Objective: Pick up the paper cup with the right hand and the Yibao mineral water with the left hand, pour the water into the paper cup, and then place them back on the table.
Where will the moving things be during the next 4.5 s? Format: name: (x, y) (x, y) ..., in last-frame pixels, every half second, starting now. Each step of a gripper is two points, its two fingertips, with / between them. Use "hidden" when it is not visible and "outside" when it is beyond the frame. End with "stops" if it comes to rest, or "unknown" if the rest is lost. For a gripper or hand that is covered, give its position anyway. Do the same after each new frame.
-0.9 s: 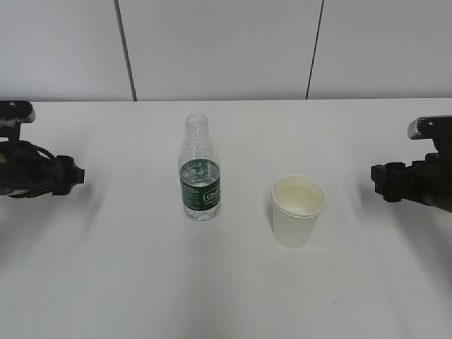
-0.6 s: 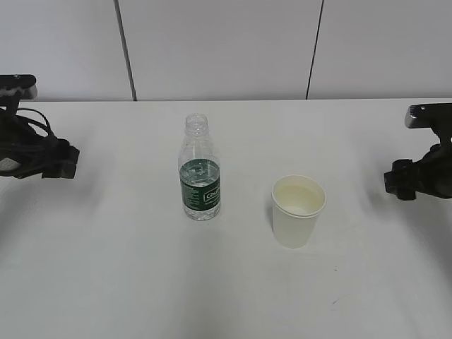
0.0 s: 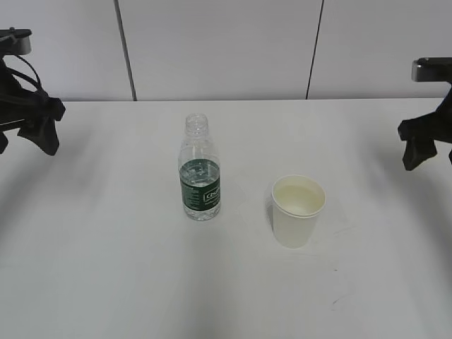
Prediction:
robot's left gripper: (13, 142)/(49, 144) outside/(29, 155) outside/(6, 149) outside outside outside stops
robot's right gripper: (413, 164)/outside (422, 117)/outside (439, 131)/outside outside outside outside stops

